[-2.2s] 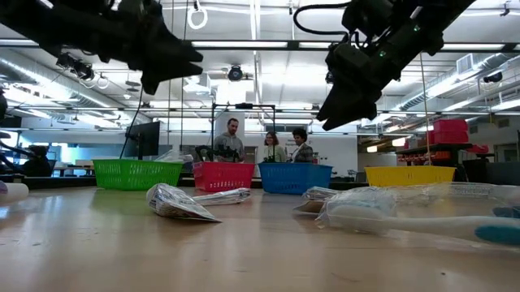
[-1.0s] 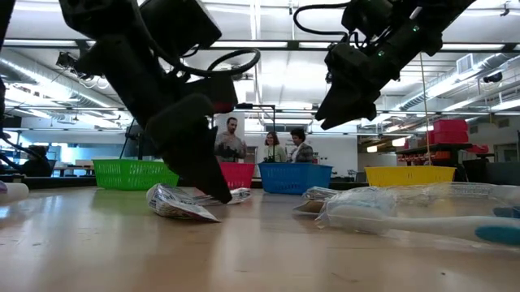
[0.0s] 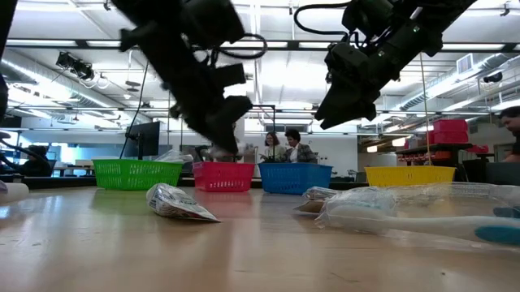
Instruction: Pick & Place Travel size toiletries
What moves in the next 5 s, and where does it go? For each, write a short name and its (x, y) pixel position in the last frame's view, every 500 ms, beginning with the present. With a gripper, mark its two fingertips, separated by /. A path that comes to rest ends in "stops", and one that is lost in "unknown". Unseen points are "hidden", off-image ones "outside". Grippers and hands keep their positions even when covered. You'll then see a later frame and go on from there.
silver foil packet: (229, 151) (225, 156) (222, 162) (218, 167) (222, 180) stops
robot's left gripper: (232, 150)/(234, 150) (221, 148)/(224, 149) (219, 164)/(222, 165) (217, 169)/(220, 170) (221, 167)/(226, 168) (231, 136)/(235, 136) (243, 105)/(245, 103) (249, 98)/(251, 96) stops
robot's right gripper: (318, 119)/(323, 127) (322, 130)/(327, 138) (320, 131)/(324, 137) (320, 130)/(324, 137) (320, 130)/(324, 137) (322, 130)/(325, 138) (355, 109)/(349, 128) outside/(509, 74) outside outside outside

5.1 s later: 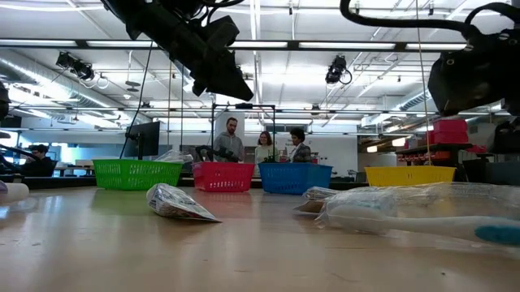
blue disposable razor: hidden (428, 139) (298, 114) (288, 146) hidden hidden hidden hidden hidden hidden hidden
flat tan sachet: (331, 208) (331, 208) (331, 208) (331, 208) (331, 208) (331, 208) (331, 208) (331, 208) (331, 208) (337, 200) (347, 139)
robot's left gripper: (250, 98)/(252, 97) (249, 99)/(250, 98) (248, 99)/(250, 98) (244, 100)/(246, 99) (243, 100)/(245, 99) (243, 100)/(245, 99) (244, 100)/(246, 99) (237, 107)/(241, 105) stops
robot's right gripper: outside (374, 123)/(372, 124) (284, 102)/(284, 101) (286, 157)/(286, 156) (290, 159)/(289, 155) (317, 135)/(317, 139) (348, 120)/(335, 131) (384, 149)/(358, 162) (384, 194)/(359, 201) (371, 209)/(360, 210) (376, 143)/(367, 147)

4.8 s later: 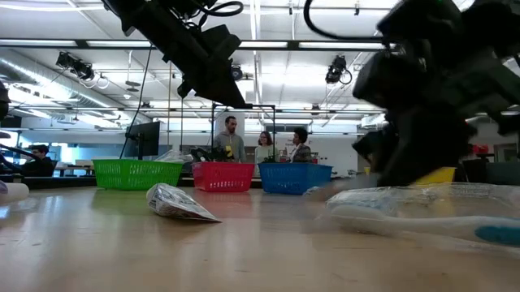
flat tan sachet: (344, 188) (358, 97) (394, 127) hidden hidden hidden hidden hidden hidden hidden hidden
robot's left gripper: (238, 106)/(243, 103) (238, 106)/(243, 104) (239, 105)/(243, 103) (239, 105)/(243, 103) (239, 105)/(243, 103) (240, 105)/(245, 103) (251, 94)/(255, 90) (252, 92)/(256, 88) (253, 88)/(257, 84) (254, 82)/(257, 78) (255, 80)/(257, 75)
robot's right gripper: (377, 192)/(367, 194) (363, 89)/(361, 90) (395, 134)/(401, 132) (408, 163)/(415, 161) (391, 158)/(404, 157) (335, 96)/(340, 104) (350, 90)/(348, 108) (389, 104)/(381, 124) (461, 114)/(439, 147) outside outside

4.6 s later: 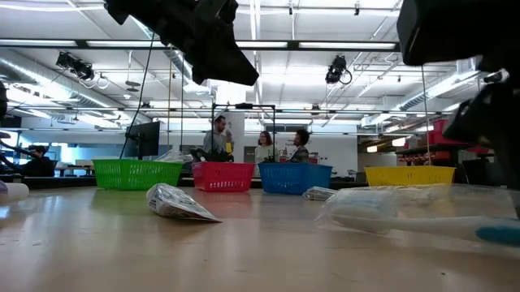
toothbrush in clear wrapper: (443, 221) (446, 226) (410, 204) (335, 144) (327, 101) (313, 75) (298, 49) (284, 23) (276, 28) (266, 34) (200, 73)
robot's left gripper: (254, 82)/(257, 77) (255, 77)/(255, 71) (246, 65)/(245, 56) (248, 69)/(250, 62) (245, 73)/(249, 68) (254, 70)/(259, 66) (278, 22)/(282, 14) (284, 5)/outside (284, 6)/(285, 1) (277, 30)/(278, 28) (208, 80)/(209, 80)
robot's right gripper: outside outside (441, 206)/(437, 205) (346, 150)/(345, 150) (336, 106)/(336, 106) (299, 56)/(299, 56) (298, 35)/(298, 36) (277, 20)/(276, 21) (270, 17)/(270, 18) (270, 46)/(270, 52) (300, 110)/(301, 118)

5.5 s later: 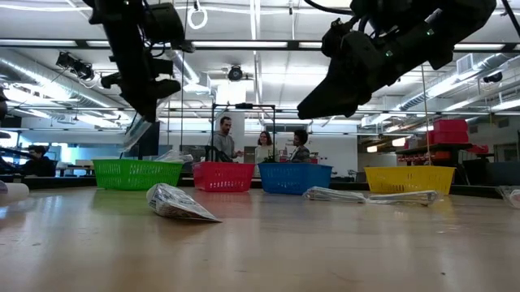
toothbrush in clear wrapper: (145, 124) (144, 142) (149, 154) stops
silver foil packet: (334, 195) (334, 195) (334, 195) (334, 195) (334, 195) (334, 195) (327, 188) (311, 169) (295, 150) (285, 139) (285, 142)
robot's left gripper: (150, 121)/(151, 121) (140, 149)/(142, 150) (138, 154)/(145, 158) (157, 116)/(163, 118) (202, 92)/(205, 92) (239, 97)/(240, 95) (261, 103)/(263, 101) (267, 112)/(270, 110) (275, 128)/(279, 127) (272, 132)/(273, 132) (271, 133)/(273, 133)
robot's right gripper: (300, 110)/(301, 116) (301, 111)/(301, 116) (301, 112)/(301, 115) (303, 117)/(304, 124) (335, 150)/(336, 156) (332, 175)/(333, 177) (329, 203)/(329, 201) (300, 176)/(300, 176) (276, 138)/(276, 139) (274, 135)/(274, 136) (278, 141)/(277, 142)

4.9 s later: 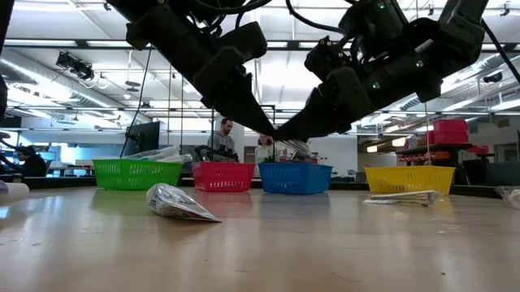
silver foil packet: (285, 141) (286, 145) (286, 145) (285, 144) (284, 143) (279, 147) (241, 116) (223, 143) (221, 166) (222, 176) (223, 178)
robot's left gripper: (271, 133)/(273, 133) (271, 133)/(273, 133) (271, 133)/(273, 133) (271, 133)/(273, 133) (271, 133)/(273, 133) (269, 135)/(270, 135) (235, 108)/(236, 109) (216, 137)/(220, 138) (219, 163)/(224, 164) (219, 161)/(228, 163) (240, 104)/(248, 103)
robot's right gripper: (276, 138)/(276, 138) (278, 142)/(278, 143) (278, 141)/(277, 141) (278, 141)/(278, 142) (276, 137)/(275, 138) (276, 137)/(276, 139) (302, 143)/(303, 143) (301, 140)/(303, 140) (301, 139)/(302, 140) (301, 139)/(303, 141) (305, 145)/(310, 147)

